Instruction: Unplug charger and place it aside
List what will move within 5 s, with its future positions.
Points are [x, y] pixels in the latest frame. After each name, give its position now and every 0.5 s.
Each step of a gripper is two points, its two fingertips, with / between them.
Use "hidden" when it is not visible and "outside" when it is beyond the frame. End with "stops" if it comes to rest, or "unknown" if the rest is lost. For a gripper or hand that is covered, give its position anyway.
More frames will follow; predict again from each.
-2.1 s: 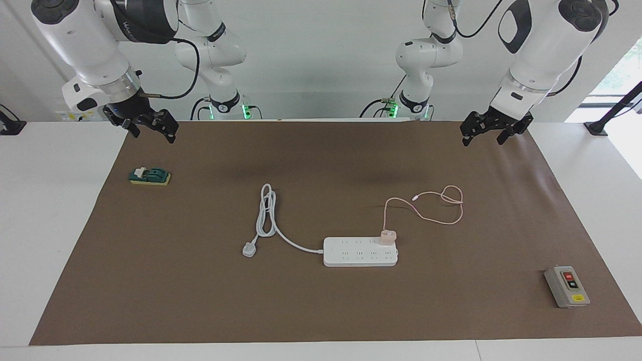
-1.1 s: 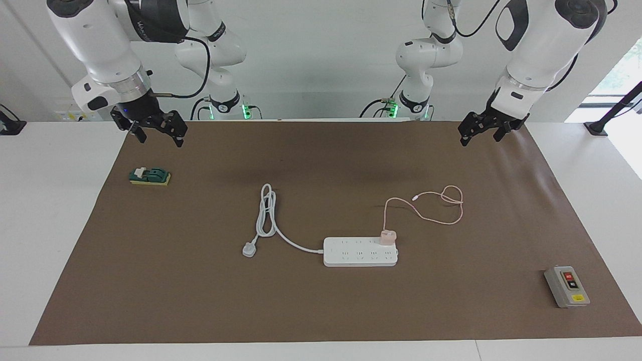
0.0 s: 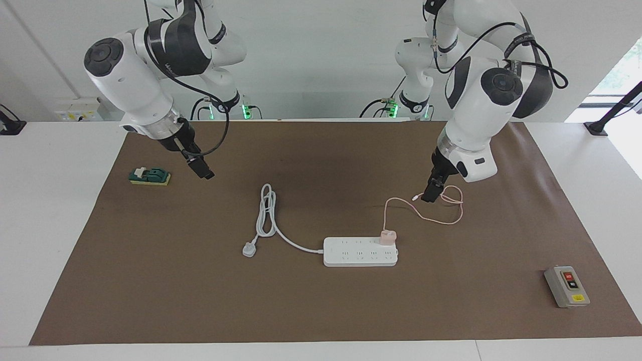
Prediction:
robot's left gripper: [429, 197]/[438, 172] [424, 232]/[425, 205] [413, 253]/[411, 226] [398, 255]/[397, 228] [393, 253]/[393, 226] [392, 252]/[391, 225] [392, 245]/[392, 235] stops
robot's right gripper: [197, 153]/[209, 175] [250, 171]/[245, 199] [283, 187]/[276, 214] [297, 200]/[289, 227] [305, 213]/[302, 238] [308, 223]/[307, 249] [317, 217]/[318, 243] [324, 219]/[326, 245] [328, 224]/[332, 249] [330, 231]/[335, 256] [323, 240]/[328, 265]

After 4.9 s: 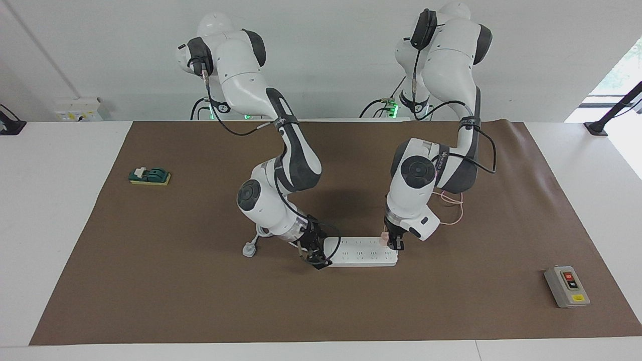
pink charger with cable: [388, 237] [388, 237] [388, 237] [388, 237] [388, 237] [388, 237] [388, 237] [393, 232] [401, 220] [413, 206] [444, 192]
robot's left gripper: [393, 244]/[391, 236] [393, 244]/[391, 236] [393, 244]/[391, 236] [393, 245]/[392, 236] [393, 245]/[392, 236] [393, 245]/[392, 236] [393, 245]/[392, 236] [395, 241]/[395, 232] [409, 226]/[410, 217] [412, 211]/[418, 204] [447, 192]/[455, 187]

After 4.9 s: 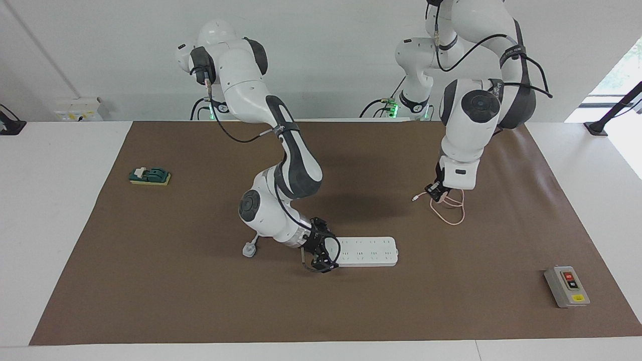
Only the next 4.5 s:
pink charger with cable: [436, 195] [459, 187] [455, 187] [455, 187] [455, 187] [455, 187] [455, 187] [455, 187] [454, 186] [450, 183]
robot's left gripper: [439, 198]/[446, 193] [458, 191]/[467, 187] [467, 182]/[492, 174] [509, 164]/[534, 154] [525, 133]/[550, 121] [519, 126]/[544, 115] [486, 136]/[516, 130] [475, 134]/[507, 133] stops
robot's right gripper: [333, 239]/[336, 266] [322, 231]/[325, 258] [263, 212]/[273, 237] [209, 202]/[232, 217] [175, 189]/[206, 197] [143, 163]/[178, 168] [141, 145]/[174, 150] [142, 144]/[175, 149] [142, 136]/[175, 141] [136, 142]/[170, 147]

